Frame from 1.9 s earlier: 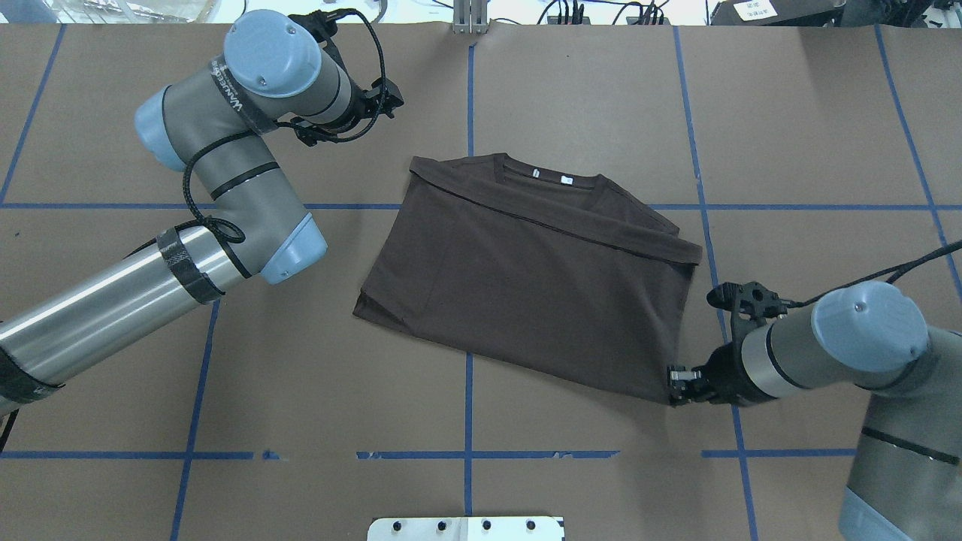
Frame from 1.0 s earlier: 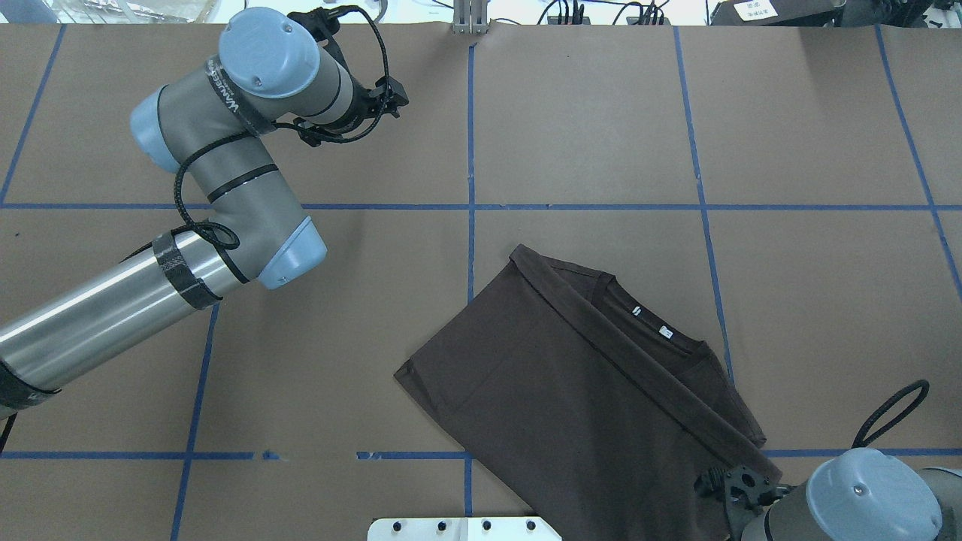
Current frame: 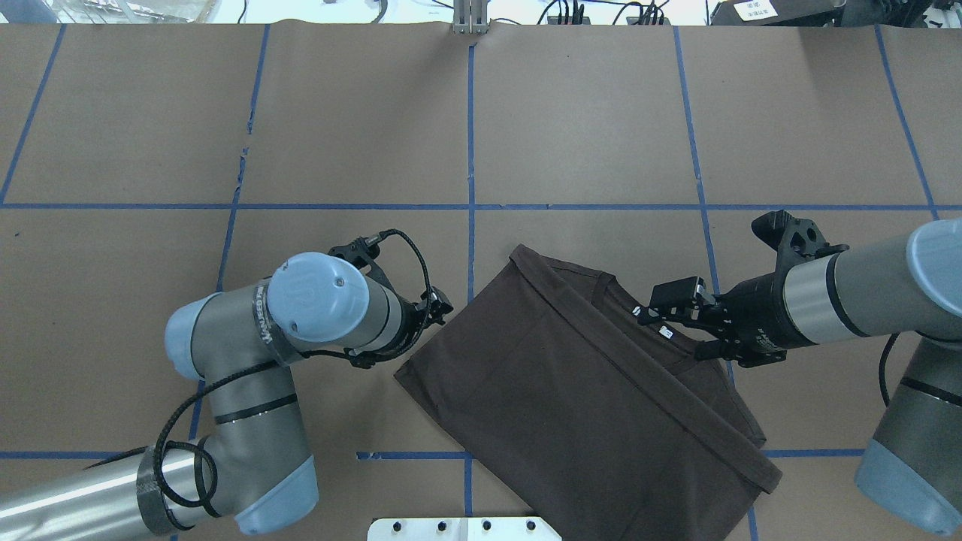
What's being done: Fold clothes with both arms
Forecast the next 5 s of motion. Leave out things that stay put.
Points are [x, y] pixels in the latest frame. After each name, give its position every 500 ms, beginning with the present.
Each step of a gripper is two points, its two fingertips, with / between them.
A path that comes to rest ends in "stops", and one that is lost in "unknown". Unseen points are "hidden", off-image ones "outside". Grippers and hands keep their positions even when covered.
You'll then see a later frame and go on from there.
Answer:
dark brown T-shirt: [589, 406] [589, 406] [589, 406] [589, 406] [581, 392] [555, 358] [520, 322] [495, 288] [481, 267] stops
robot's left gripper: [395, 348]/[440, 317] [410, 390]/[447, 363] [413, 385]/[444, 362] [423, 375]/[433, 368] [426, 346]/[427, 345] [409, 265]/[409, 264] [386, 182]/[387, 181] [403, 130]/[405, 129] [374, 116]/[412, 101] [355, 135]/[403, 118] [325, 150]/[377, 136]
robot's right gripper: [641, 323]/[693, 355] [649, 294]/[698, 328] [652, 289]/[701, 323] [655, 287]/[704, 321] [657, 286]/[705, 320] [658, 286]/[706, 320] [659, 285]/[707, 319] [659, 285]/[707, 319] [636, 275]/[684, 308] [597, 272]/[650, 296] [520, 312]/[579, 322]

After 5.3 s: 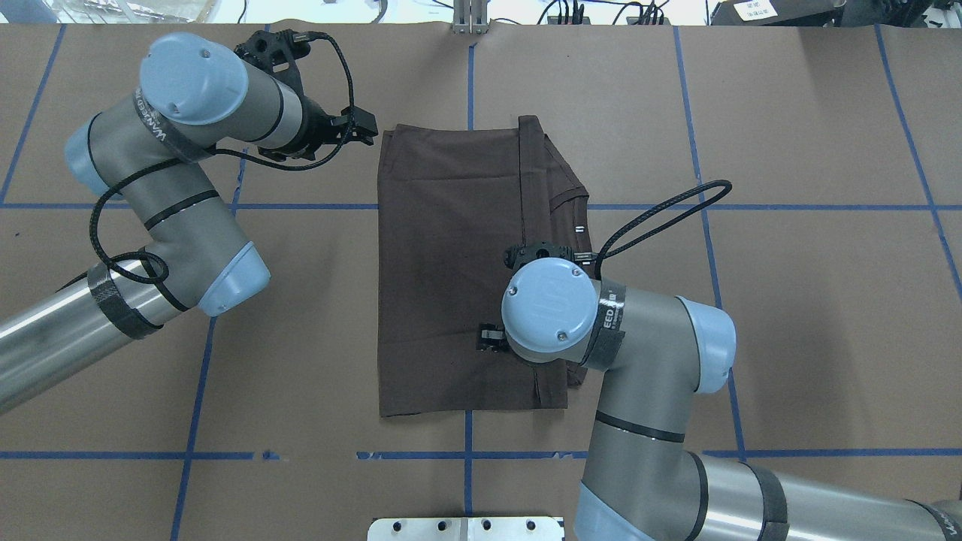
robot's left gripper: [317, 154]/[370, 140] [317, 155]/[370, 141] [318, 155]/[371, 141] [319, 154]/[373, 140] [321, 153]/[375, 139] [323, 153]/[376, 139] [323, 154]/[377, 140] [325, 154]/[379, 139] [328, 153]/[381, 138] [333, 161]/[386, 145] [369, 262]/[417, 232]
robot's right gripper: [503, 346]/[563, 349] [516, 384]/[576, 384] [525, 390]/[584, 387] [535, 395]/[593, 391] [540, 395]/[597, 390] [549, 388]/[607, 383] [565, 386]/[624, 381] [578, 385]/[636, 381] [603, 377]/[662, 372] [587, 342]/[648, 336] [550, 321]/[613, 317]

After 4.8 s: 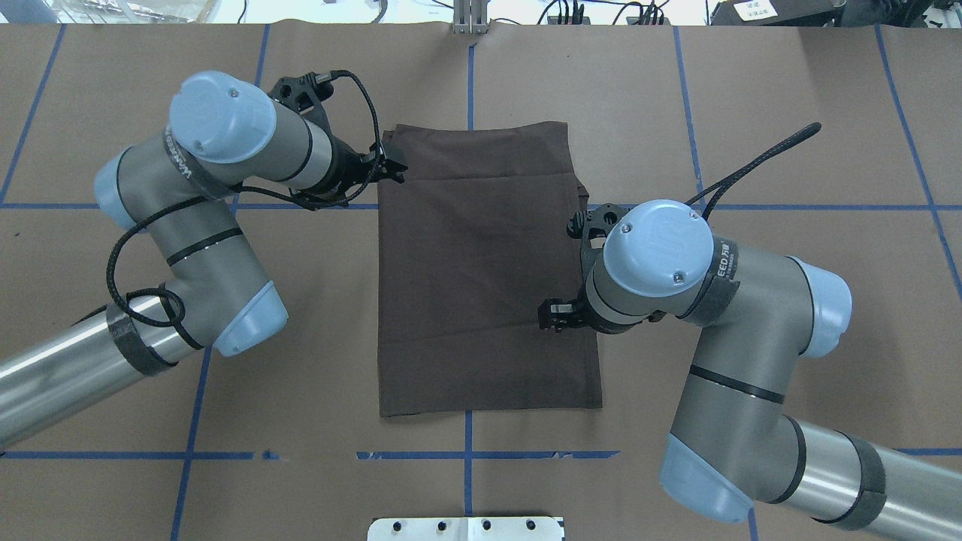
robot's left gripper: [351, 202]/[402, 180] [375, 335]/[421, 300] [379, 413]/[418, 378] [379, 424]/[416, 390] [377, 422]/[411, 392] [385, 416]/[405, 398] [395, 408]/[397, 406] stops
robot's right gripper: [561, 327]/[623, 322] [546, 319]/[610, 317] [544, 314]/[608, 313] [546, 311]/[610, 310] [548, 311]/[612, 310] [548, 311]/[613, 310] [552, 311]/[616, 311] [547, 324]/[608, 342] [540, 347]/[588, 384] [554, 378]/[600, 418] [555, 384]/[601, 423]

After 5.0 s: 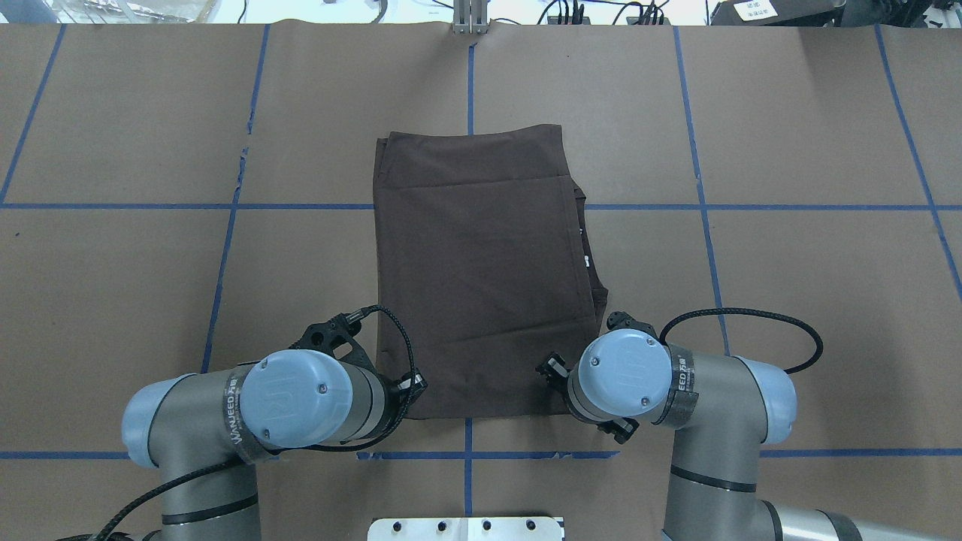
dark brown T-shirt: [484, 275] [484, 275] [484, 275] [484, 275] [484, 276] [484, 277] [480, 288] [474, 307] [467, 326] [464, 322] [465, 296]
robot's left gripper: [401, 409]/[403, 408] [401, 408]/[403, 407] [401, 409]/[403, 408] [402, 409]/[404, 407] [404, 408]/[406, 407] [404, 408]/[406, 407] [406, 407]/[408, 406] [400, 410]/[402, 409] [395, 462]/[397, 460] [386, 453]/[388, 451] [370, 354]/[372, 352]
robot's right gripper: [555, 384]/[600, 423] [554, 384]/[599, 423] [556, 388]/[601, 426] [558, 390]/[596, 423] [559, 391]/[592, 419] [562, 390]/[588, 413] [573, 397]/[574, 398] [561, 392]/[562, 393] [549, 421]/[550, 422] [546, 415]/[548, 416] [545, 307]/[546, 308]

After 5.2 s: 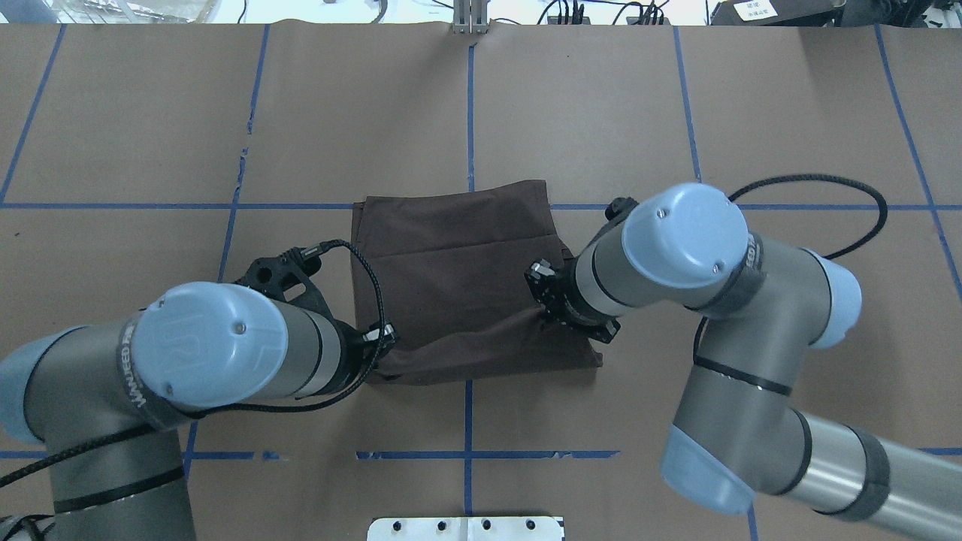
dark brown T-shirt: [466, 286] [465, 278] [465, 270] [465, 264] stops
robot's left gripper: [370, 321]/[372, 320] [363, 255]/[365, 254] [364, 224]/[366, 223] [362, 215]/[363, 214] [369, 211]/[371, 209] [333, 182]/[371, 161] [317, 176]/[369, 152] [239, 152]/[297, 135] [29, 58]/[98, 69] outside outside
robot's right gripper: [537, 276]/[538, 278] [512, 219]/[514, 220] [522, 206]/[523, 207] [524, 206]/[526, 207] [517, 202]/[518, 203] [515, 154]/[540, 180] [494, 144]/[539, 177] [534, 147]/[591, 162] [749, 95]/[813, 96] [944, 129]/outside outside

